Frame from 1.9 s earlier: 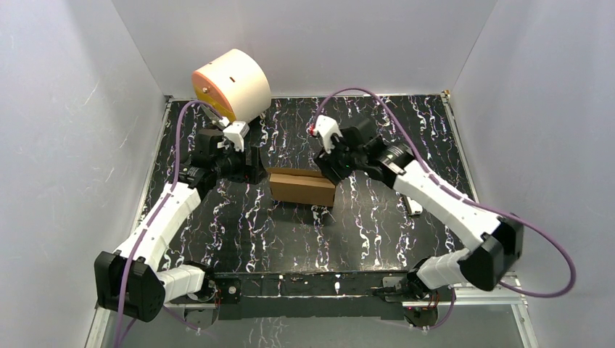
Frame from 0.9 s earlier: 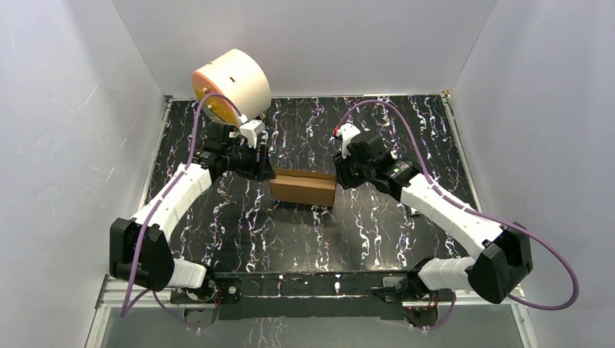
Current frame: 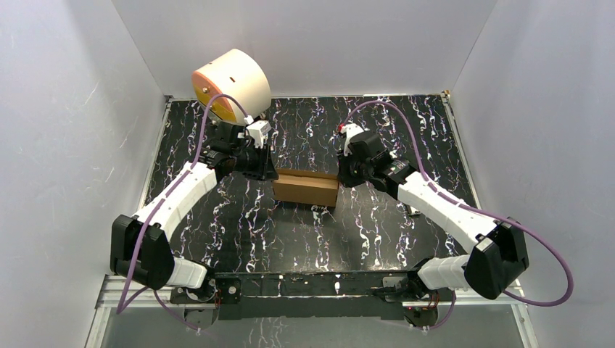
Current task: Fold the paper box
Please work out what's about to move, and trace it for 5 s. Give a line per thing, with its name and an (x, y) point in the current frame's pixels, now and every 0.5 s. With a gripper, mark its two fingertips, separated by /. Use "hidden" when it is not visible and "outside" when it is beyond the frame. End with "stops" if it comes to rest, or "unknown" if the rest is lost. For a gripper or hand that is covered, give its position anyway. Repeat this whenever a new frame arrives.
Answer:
robot's left gripper: (274, 176)/(278, 177) (272, 176)/(274, 176) (273, 178)/(274, 179) (272, 178)/(273, 178) (270, 181)/(271, 181) (266, 192)/(269, 192) (257, 182)/(268, 183) (261, 180)/(268, 180) (263, 177)/(268, 178) (268, 179)/(271, 179) (268, 179)/(270, 179)

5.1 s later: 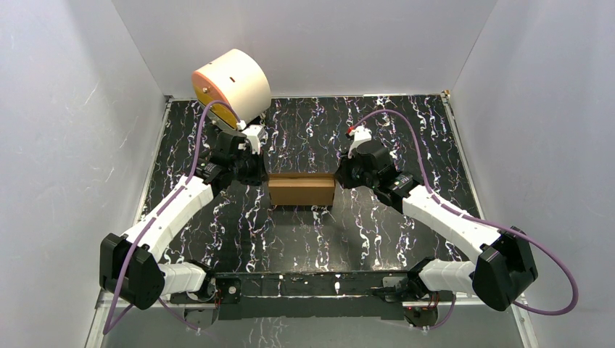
robot's left gripper: (268, 178)/(269, 178) (267, 178)/(268, 178) (269, 179)/(270, 179) (270, 179)/(270, 179) (270, 179)/(270, 179) (269, 181)/(270, 181) (272, 177)/(272, 177) (270, 180)/(270, 180) (270, 185)/(271, 185) (270, 185)/(271, 185) (266, 194)/(272, 193)

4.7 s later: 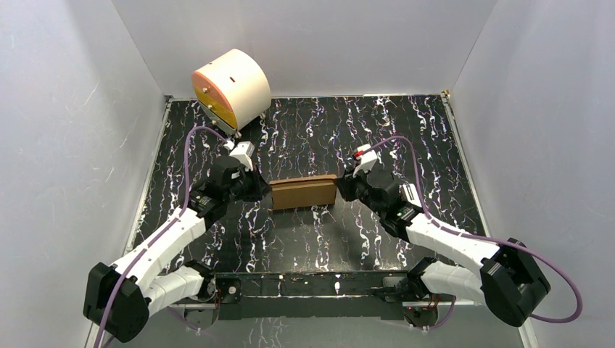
robot's left gripper: (269, 188)/(271, 188) (262, 194)/(273, 193) (254, 182)/(269, 178) (262, 183)/(270, 181) (259, 191)/(270, 187) (258, 191)/(269, 182) (265, 197)/(268, 193) (266, 195)/(268, 192) stops
robot's right gripper: (334, 180)/(337, 179) (329, 184)/(341, 179) (331, 175)/(348, 170) (332, 177)/(344, 174) (329, 174)/(340, 172) (324, 171)/(335, 170) (324, 172)/(334, 170) (323, 174)/(338, 170) (331, 175)/(343, 173) (336, 186)/(341, 187) (337, 187)/(339, 187)

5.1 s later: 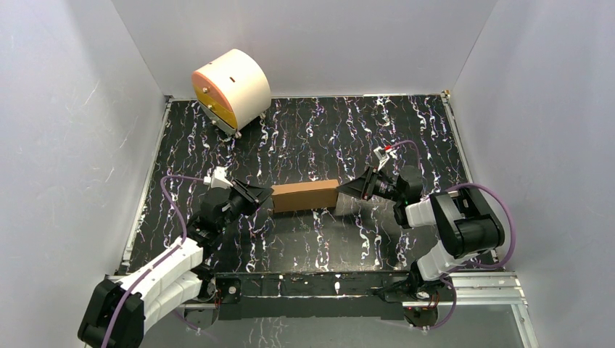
brown cardboard box: (306, 196) (306, 195) (307, 195) (307, 195) (307, 195) (307, 194) (307, 194) (307, 194) (306, 194) (306, 187) (305, 181)
robot's left gripper: (270, 192)/(271, 190) (271, 191)/(272, 189) (270, 191)/(272, 189) (270, 192)/(271, 190) (270, 192)/(271, 190) (263, 190)/(268, 186) (266, 166)/(283, 168) (291, 170)/(306, 186) (300, 182)/(309, 198) (305, 180)/(308, 188) (302, 173)/(303, 180)
robot's right gripper: (338, 187)/(340, 187) (337, 182)/(342, 183) (337, 181)/(341, 183) (338, 183)/(340, 184) (338, 182)/(340, 182) (337, 174)/(342, 175) (339, 166)/(350, 163) (345, 169)/(358, 162) (349, 177)/(362, 167) (353, 181)/(369, 170) (360, 182)/(380, 170)

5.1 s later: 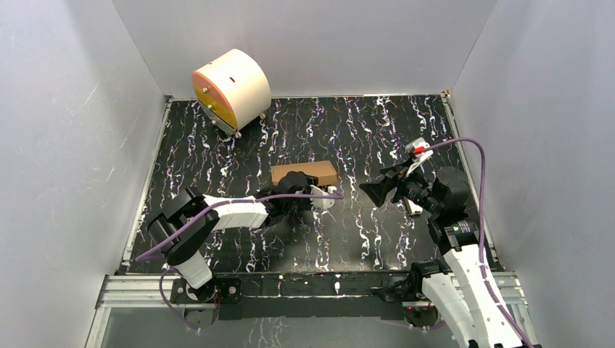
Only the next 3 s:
robot's left gripper: (302, 174)/(303, 181) (300, 178)/(301, 196) (296, 176)/(304, 199) (249, 153)/(276, 163) (200, 169)/(230, 163) (182, 178)/(212, 171) (179, 178)/(209, 171)
robot's right gripper: (360, 182)/(380, 170) (359, 185)/(378, 174) (361, 185)/(380, 175) (369, 181)/(392, 173) (384, 176)/(411, 171) (397, 172)/(427, 169) (397, 172)/(427, 170)

